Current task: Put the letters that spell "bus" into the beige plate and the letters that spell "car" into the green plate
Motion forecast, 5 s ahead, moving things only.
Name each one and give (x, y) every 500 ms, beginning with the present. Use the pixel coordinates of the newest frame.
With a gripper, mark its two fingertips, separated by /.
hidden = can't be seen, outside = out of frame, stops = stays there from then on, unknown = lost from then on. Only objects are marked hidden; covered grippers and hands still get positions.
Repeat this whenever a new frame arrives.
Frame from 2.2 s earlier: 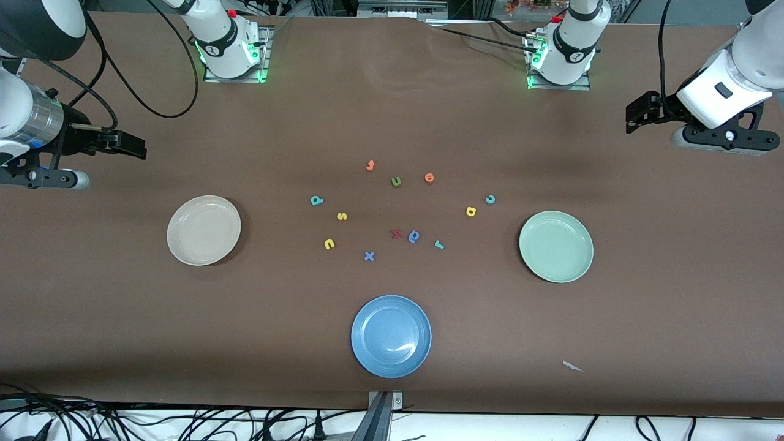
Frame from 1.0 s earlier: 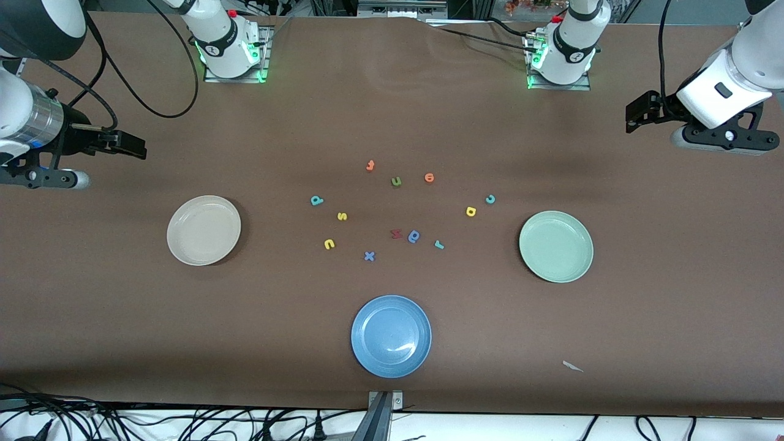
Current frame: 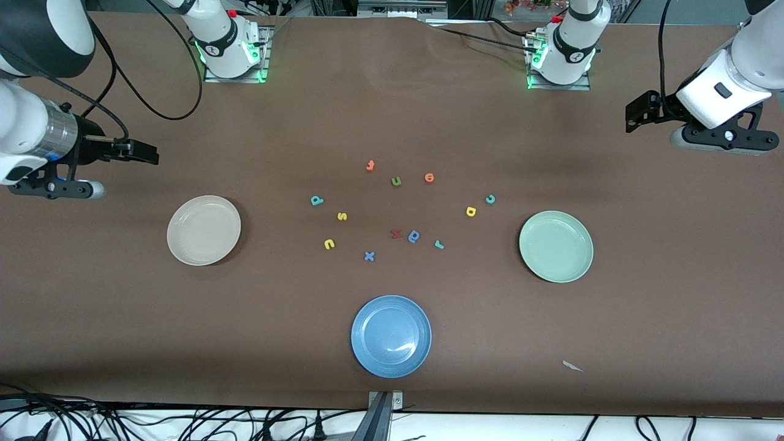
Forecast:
yellow letter a: (470, 211) (470, 211) (470, 211) (470, 211) hidden hidden hidden hidden hidden hidden (532, 245)
robot's left gripper: (629, 128)/(677, 133) (616, 132)/(663, 139) (542, 155)/(581, 172) (498, 190)/(529, 208) (468, 197)/(495, 215) (460, 200)/(485, 215) (465, 206)/(478, 213) (469, 211)/(477, 216) (526, 231)/(535, 236) (518, 226)/(542, 240) (483, 201)/(512, 213)
robot's right gripper: (113, 158)/(156, 160) (152, 165)/(190, 179) (222, 177)/(248, 204) (273, 180)/(286, 210) (301, 189)/(312, 216) (305, 179)/(318, 204) (308, 180)/(321, 204) (306, 185)/(319, 209) (309, 189)/(321, 208) (314, 197)/(319, 204) (308, 198)/(313, 205)

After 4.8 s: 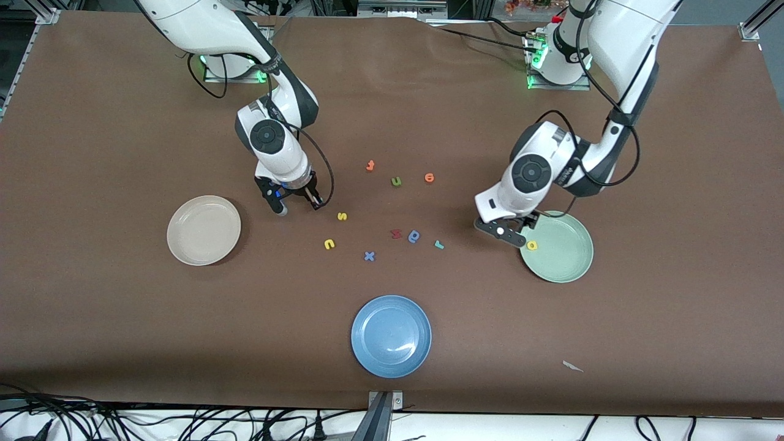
robot's left gripper: (490, 210)/(520, 223) (477, 193)/(505, 204) (485, 195)/(503, 202) (487, 197)/(495, 200) (503, 204)/(511, 206) (550, 232)/(560, 236) (522, 228)/(551, 243) (456, 214)/(484, 234) (434, 218)/(452, 233) (435, 231)/(452, 246) (431, 234)/(447, 249)
robot's right gripper: (314, 197)/(318, 204) (271, 202)/(278, 208) (220, 204)/(229, 208) (195, 208)/(213, 213) (243, 213)/(272, 224) (296, 224)/(327, 231) (310, 235)/(340, 239) (311, 241)/(341, 245) (317, 242)/(338, 246) (323, 244)/(335, 246) (319, 245)/(329, 246)

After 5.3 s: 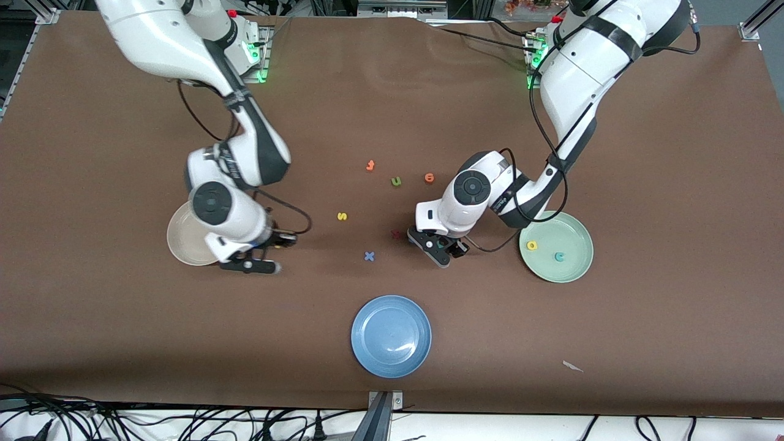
robot's left gripper: (431, 237)/(446, 251) (435, 244)/(443, 251) (476, 251)/(484, 257) (550, 254)/(560, 261) (545, 240)/(572, 260) (568, 205)/(606, 223) (632, 174)/(681, 185) (642, 156)/(691, 164) stops
robot's right gripper: (274, 242)/(284, 243) (213, 225)/(223, 225) (203, 223)/(229, 227) (267, 217)/(296, 227) (314, 220)/(342, 232) (324, 217)/(352, 229) (329, 218)/(352, 228) (334, 218)/(352, 226) (337, 219)/(350, 224) (339, 220)/(347, 223) (335, 219)/(343, 222)

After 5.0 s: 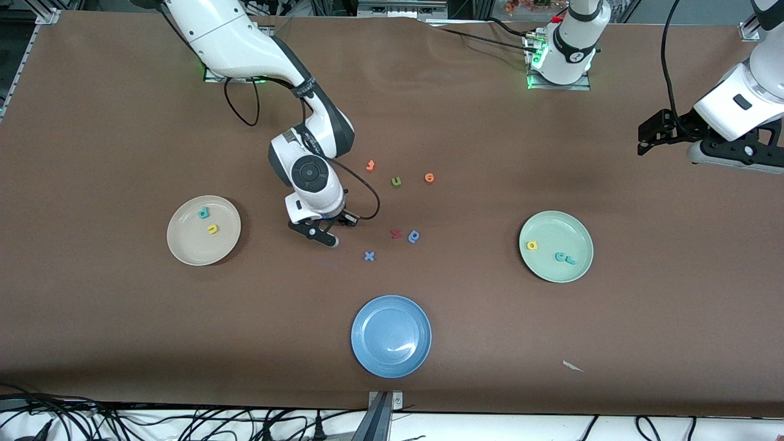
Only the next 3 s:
robot's right gripper: (335, 219)/(343, 222) (287, 223)/(296, 225) (198, 226)/(208, 227) (180, 227)/(205, 230) (166, 228)/(202, 232) (128, 196)/(168, 203) (96, 167)/(141, 172)

